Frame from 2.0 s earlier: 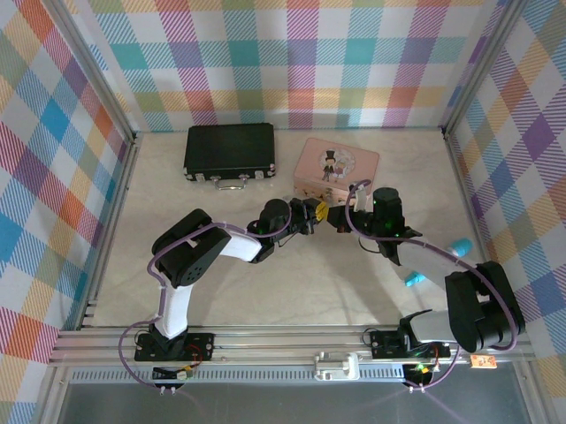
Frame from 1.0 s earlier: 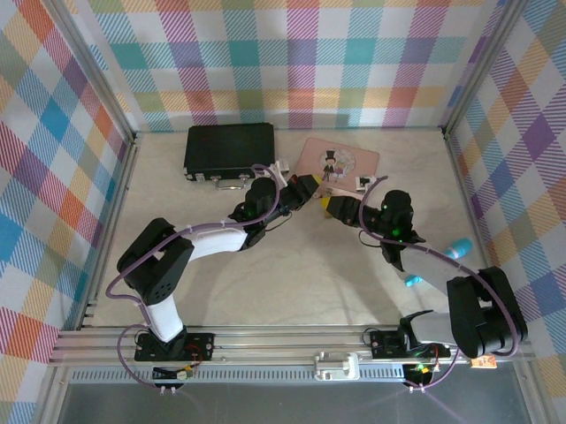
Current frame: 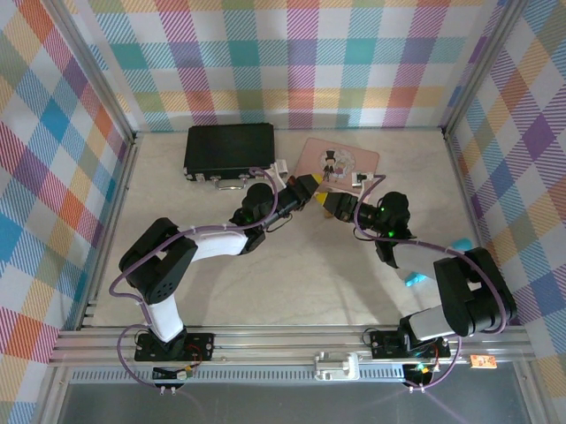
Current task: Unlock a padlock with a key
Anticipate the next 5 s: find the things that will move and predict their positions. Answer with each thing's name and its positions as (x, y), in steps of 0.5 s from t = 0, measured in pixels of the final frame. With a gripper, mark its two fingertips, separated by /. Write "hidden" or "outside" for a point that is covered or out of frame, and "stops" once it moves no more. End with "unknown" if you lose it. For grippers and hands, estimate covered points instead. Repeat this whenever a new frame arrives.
robot's left gripper: (322, 175)/(322, 175) (321, 181)/(321, 180) (301, 187)/(315, 179) (307, 202)/(322, 198) (318, 188)/(323, 185) (316, 192)/(316, 192) (313, 187)/(314, 186) stops
robot's right gripper: (319, 192)/(320, 193) (317, 192)/(317, 192) (315, 200)/(315, 200) (323, 211)/(323, 211) (318, 204)/(318, 204) (315, 201)/(315, 201) (315, 198)/(317, 200) (312, 199)/(312, 199) (311, 199)/(312, 199) (313, 196)/(318, 199) (312, 197)/(317, 199)

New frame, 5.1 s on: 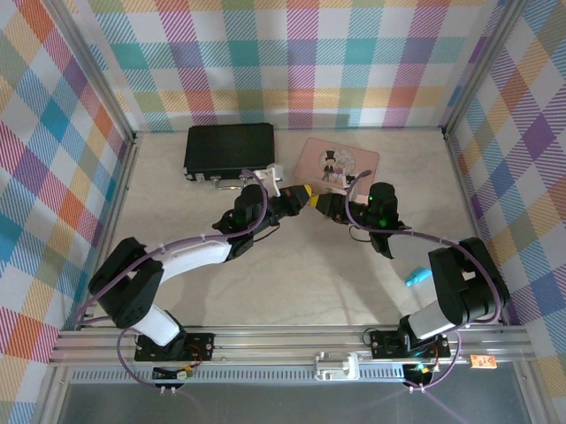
robot's left gripper: (309, 185)/(310, 185) (304, 188)/(304, 188) (308, 183)/(308, 183) (310, 182)/(310, 182) (309, 186)/(309, 186) (308, 187)/(308, 187) (292, 183)/(304, 179) (315, 208)/(331, 207) (325, 206)/(341, 208) (333, 204)/(339, 204) (335, 206)/(338, 205)
robot's right gripper: (311, 197)/(316, 200) (312, 199)/(316, 201) (309, 198)/(311, 199) (308, 199)/(309, 199) (306, 198)/(307, 199) (306, 198)/(306, 198) (313, 202)/(313, 202) (351, 210)/(351, 210) (363, 215)/(363, 215) (362, 218)/(362, 218) (361, 226)/(361, 226)

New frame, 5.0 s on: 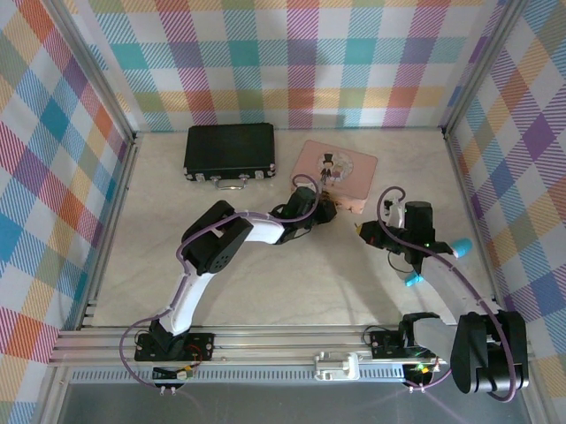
brass padlock: (326, 207) (330, 209) (337, 206) stops
small metal key: hidden (336, 220) (344, 216) stops
robot's left gripper: (335, 206)/(337, 205) (336, 206)/(337, 205) (340, 199)/(341, 198) (344, 201)/(344, 199) (344, 201)/(344, 199) (344, 201)/(345, 200) (346, 202)/(347, 201) (346, 200)/(347, 199) stops
robot's right gripper: (361, 226)/(361, 226) (356, 226)/(356, 226) (351, 228)/(351, 228) (351, 220)/(351, 220) (350, 215)/(351, 215) (351, 217)/(351, 217) (348, 219)/(348, 219) (349, 217)/(349, 217) (350, 218)/(350, 218) (350, 216)/(350, 216) (349, 211)/(349, 211)

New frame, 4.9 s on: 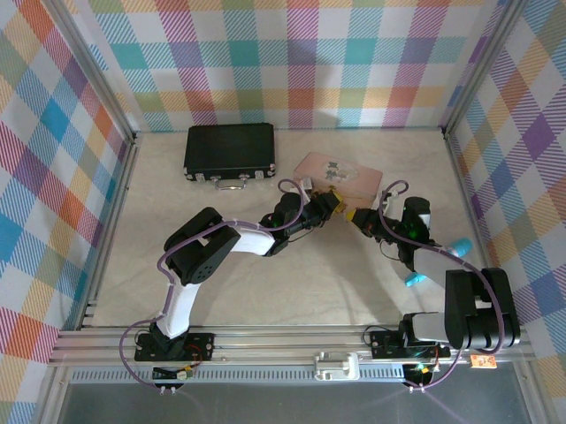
brass padlock: (338, 204) (338, 203) (337, 202) (337, 201) (341, 199) (337, 198) (333, 200) (331, 208) (329, 217) (327, 222) (325, 221)
small metal key: (346, 213) (345, 212) (345, 211) (345, 210) (349, 210) (345, 209) (340, 210) (336, 220) (332, 229) (329, 235) (325, 234)
robot's left gripper: (344, 198)/(344, 197) (342, 197)/(343, 195) (341, 199)/(342, 198) (342, 195)/(343, 193) (354, 189)/(354, 188) (343, 190)/(344, 189) (338, 187)/(339, 186) (343, 195)/(344, 194) (335, 214)/(337, 213) (312, 215)/(322, 208) (282, 200)/(292, 192)
robot's right gripper: (350, 212)/(350, 212) (346, 210)/(346, 210) (343, 208)/(343, 208) (344, 205)/(344, 205) (352, 204)/(352, 204) (342, 203)/(342, 203) (339, 199)/(339, 208) (348, 208)/(354, 217) (353, 215)/(363, 221) (334, 228)/(347, 229) (319, 222)/(334, 220)

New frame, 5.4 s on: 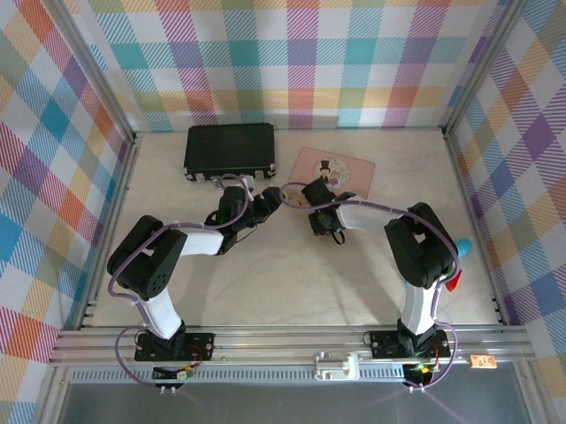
small metal key: (323, 234) (319, 234) (319, 235) (318, 235) (318, 236) (323, 235) (329, 231) (337, 223) hidden hidden hidden
robot's left gripper: (276, 199)/(285, 191) (272, 196)/(281, 188) (279, 202)/(287, 195) (298, 212)/(307, 208) (311, 219)/(318, 218) (313, 217)/(321, 215) (317, 214)/(325, 212) (321, 211)/(329, 209) (320, 220)/(339, 228) (324, 218)/(339, 229) (327, 215)/(340, 225)
robot's right gripper: (321, 222)/(333, 219) (324, 222)/(329, 220) (315, 224)/(320, 223) (311, 207)/(325, 207) (349, 194)/(364, 197) (357, 189)/(371, 193) (356, 190)/(371, 194) (357, 191)/(371, 195) (356, 190)/(372, 195) (357, 188)/(373, 194) (360, 193)/(376, 200)

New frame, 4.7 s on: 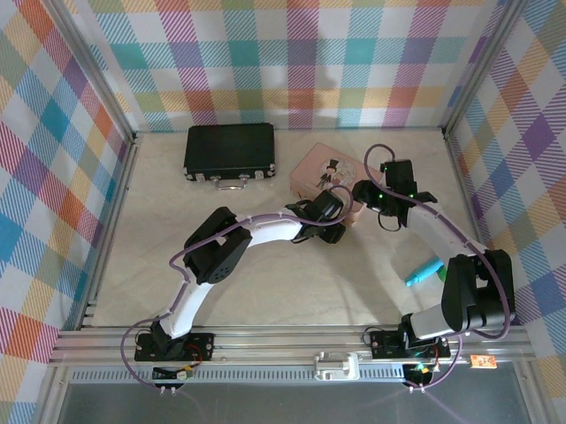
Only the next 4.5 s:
brass padlock: (330, 218) (330, 217) (322, 214) (315, 214) (308, 207) (301, 200) (295, 217) (292, 234) (295, 246) (295, 246)
small metal key: hidden hidden hidden (318, 224) hidden hidden hidden (299, 245) (302, 256) (302, 256)
robot's left gripper: (326, 217)/(340, 228) (333, 212)/(340, 217) (324, 209)/(329, 212) (317, 208)/(320, 209) (313, 205)/(315, 205) (304, 192)/(305, 191) (296, 201)/(297, 200) (298, 237)/(300, 237) (286, 238)/(307, 239) (237, 200)/(267, 199)
robot's right gripper: (359, 189)/(374, 196) (361, 195)/(376, 202) (362, 193)/(376, 202) (360, 194)/(374, 202) (359, 193)/(373, 201) (361, 192)/(375, 200) (357, 183)/(378, 191) (364, 195)/(393, 204) (372, 205)/(403, 213) (379, 205)/(410, 207)

